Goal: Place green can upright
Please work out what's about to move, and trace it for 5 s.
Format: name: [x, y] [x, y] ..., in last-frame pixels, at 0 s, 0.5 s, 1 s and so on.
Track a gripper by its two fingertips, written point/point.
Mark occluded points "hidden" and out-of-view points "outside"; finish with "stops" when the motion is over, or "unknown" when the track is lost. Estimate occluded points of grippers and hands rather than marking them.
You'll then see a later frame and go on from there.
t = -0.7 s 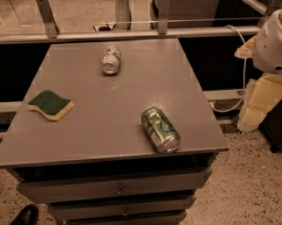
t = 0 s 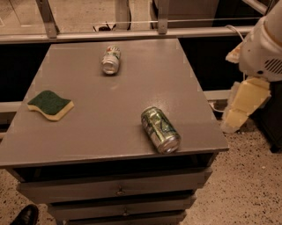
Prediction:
green can: [160, 130] [160, 130] [160, 130] [160, 130] [160, 130] [161, 127] [154, 113] [144, 94] [134, 78] [146, 69] [147, 74]
robot gripper: [226, 129]/[227, 59] [175, 130]/[195, 72] [149, 131]/[184, 86] [135, 133]/[182, 101] [130, 134]/[179, 109] [139, 127]/[170, 112] [135, 110]/[158, 99] [124, 89]/[145, 78] [115, 69]/[131, 59] [134, 56]/[142, 48] [136, 63]/[148, 52]

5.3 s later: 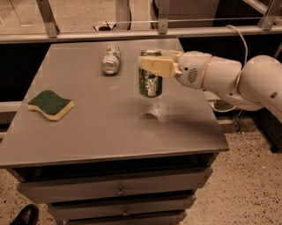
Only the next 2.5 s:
green can: [150, 73] [149, 79] [148, 84] [147, 90] [146, 97] [147, 97]
robot gripper: [140, 62]/[152, 51] [139, 71]/[152, 56] [137, 78]/[150, 59] [136, 86]/[149, 66] [136, 92]/[149, 73] [138, 108]/[155, 73]

